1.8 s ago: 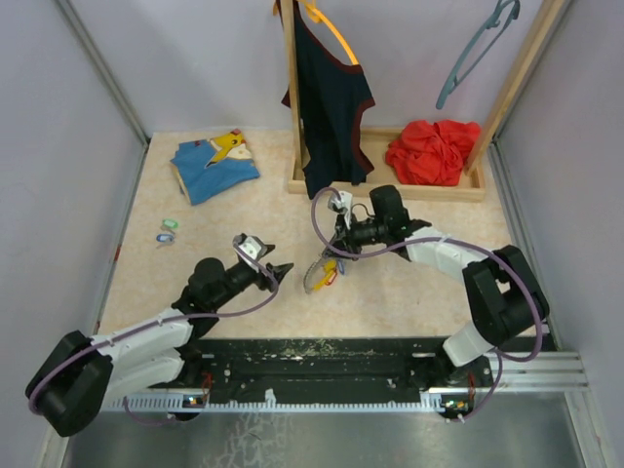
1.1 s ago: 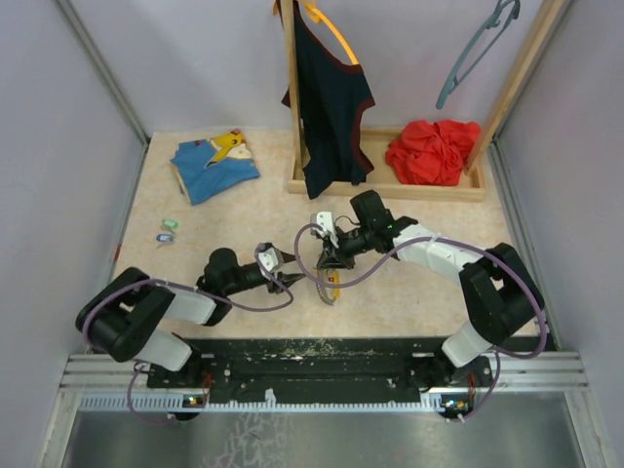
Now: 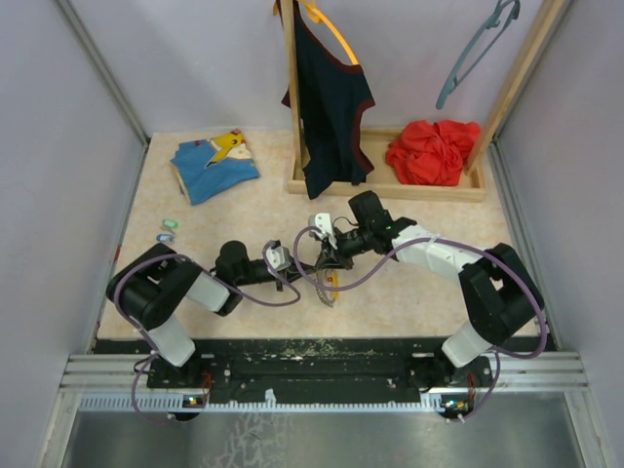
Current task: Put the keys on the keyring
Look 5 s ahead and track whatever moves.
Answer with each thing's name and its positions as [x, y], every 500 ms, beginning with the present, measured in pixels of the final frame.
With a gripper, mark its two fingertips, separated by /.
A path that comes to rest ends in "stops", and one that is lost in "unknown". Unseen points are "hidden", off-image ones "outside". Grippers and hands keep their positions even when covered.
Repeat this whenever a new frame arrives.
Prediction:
metal keyring with colored tags: [328, 284] [325, 280] [323, 278] [324, 279] [324, 279] [323, 279] [316, 279] stops
key with blue tag: [165, 239] [165, 239] [165, 239] [165, 239] [165, 239] [165, 239] [165, 239] [165, 239] [166, 240] [177, 243] [200, 248]
robot's left gripper: [315, 269]/[315, 269] [313, 266]/[313, 266] [312, 267]/[312, 267] [312, 270]/[312, 270] [313, 269]/[313, 269] [313, 270]/[313, 270] [293, 230]/[309, 247] [227, 216]/[256, 213] [163, 229]/[186, 216] [164, 240]/[173, 234] [197, 245]/[200, 243]

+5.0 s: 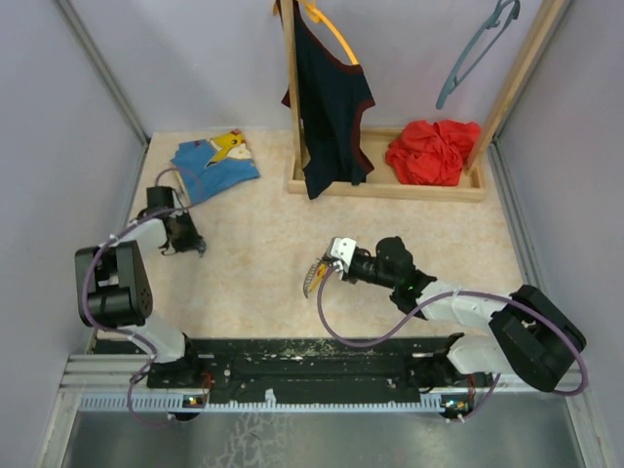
key with blue tag: [201, 249] [263, 264] [265, 264] [269, 266] [280, 267] [280, 266] [280, 266] [280, 265] [298, 259] hidden hidden
robot's left gripper: [201, 246]/[204, 245] [277, 257]/[282, 256] [264, 252]/[277, 250] [272, 260]/[278, 259] [303, 257]/[312, 257] [270, 263]/[283, 262] [267, 268]/[276, 268] [272, 268]/[276, 268] [283, 261]/[283, 261] [314, 260]/[319, 263] [280, 250]/[288, 258]
robot's right gripper: [320, 260]/[321, 259] [321, 260]/[321, 260] [321, 265]/[321, 264] [321, 267]/[321, 266] [321, 267]/[321, 266] [321, 270]/[321, 269] [321, 271]/[321, 270] [321, 271]/[321, 271] [320, 271]/[320, 271] [324, 274]/[324, 273] [318, 268]/[318, 267]

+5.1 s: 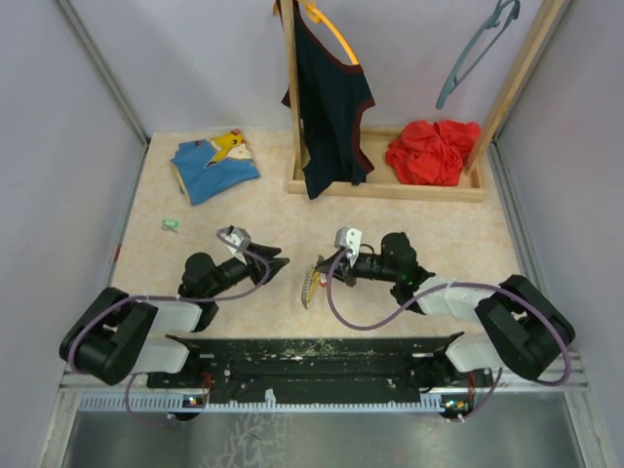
metal keyring with colored tags: [311, 283] [306, 283] [304, 283] [303, 283] [301, 283] [301, 284] [302, 277] [303, 267] [301, 275] stops
robot's left gripper: [282, 250]/[289, 259] [294, 262]/[296, 273] [296, 264]/[297, 270] [298, 264]/[298, 270] [300, 267]/[300, 268] [302, 269]/[302, 269] [297, 258]/[297, 258] [299, 255]/[299, 255] [300, 263]/[300, 263] stops
robot's right gripper: [315, 267]/[315, 266] [307, 266]/[307, 265] [303, 268]/[303, 267] [301, 267]/[301, 266] [301, 268]/[301, 267] [301, 269]/[301, 269] [309, 267]/[310, 257] [318, 261]/[321, 249] [307, 262]/[307, 252] [303, 261]/[303, 259] [301, 258]/[301, 257]

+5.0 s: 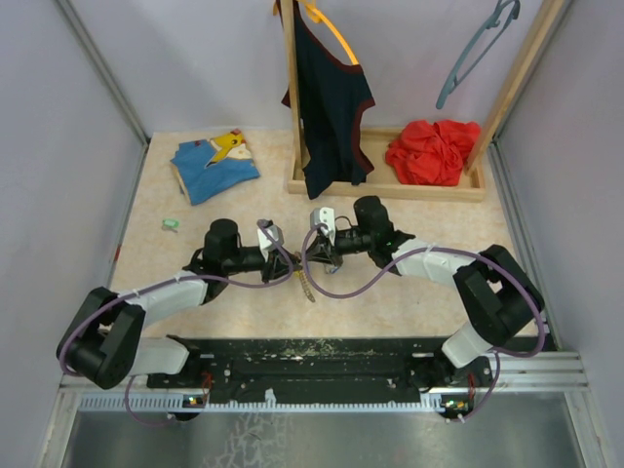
metal keyring with colored tags: [302, 276] [302, 275] [301, 272] [296, 266] [290, 259] [290, 256] [290, 256] [287, 255] stops
robot's left gripper: [301, 262]/[302, 267] [302, 262]/[302, 263] [299, 261]/[299, 261] [292, 252]/[292, 252] [286, 246]/[286, 246] [284, 245]/[284, 245] stops
robot's right gripper: [301, 258]/[301, 257] [299, 256]/[299, 255] [310, 258]/[313, 248] [331, 259]/[338, 252] [329, 268]/[336, 261] [324, 271]/[330, 264] [339, 262]/[347, 255] [326, 266]/[341, 261] [327, 264]/[342, 260] [349, 272]/[362, 269] [343, 269]/[352, 267]

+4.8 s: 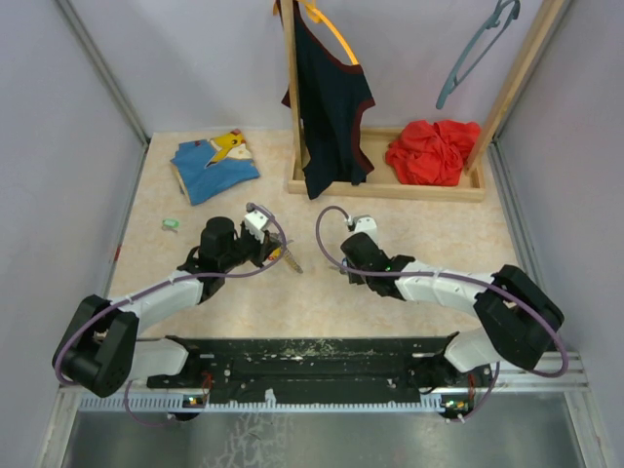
metal keyring with colored tags: [285, 254] [286, 254] [287, 254] [289, 257] [295, 265] [300, 275] [305, 285] stops
key with blue tag: [342, 265] [341, 269] [341, 269] [343, 270] [340, 271] [329, 272] [319, 273] [317, 276] stops
robot's left gripper: [280, 243]/[280, 243] [281, 243]/[281, 243] [281, 244]/[281, 244] [283, 245]/[283, 245] [292, 252]/[292, 252] [301, 267]/[301, 267] [307, 277]/[307, 277] stops
robot's right gripper: [352, 270]/[361, 268] [343, 273]/[351, 271] [344, 276]/[349, 274] [347, 274]/[348, 274] [345, 261]/[345, 260] [332, 270]/[332, 269] [319, 273]/[319, 272] stops

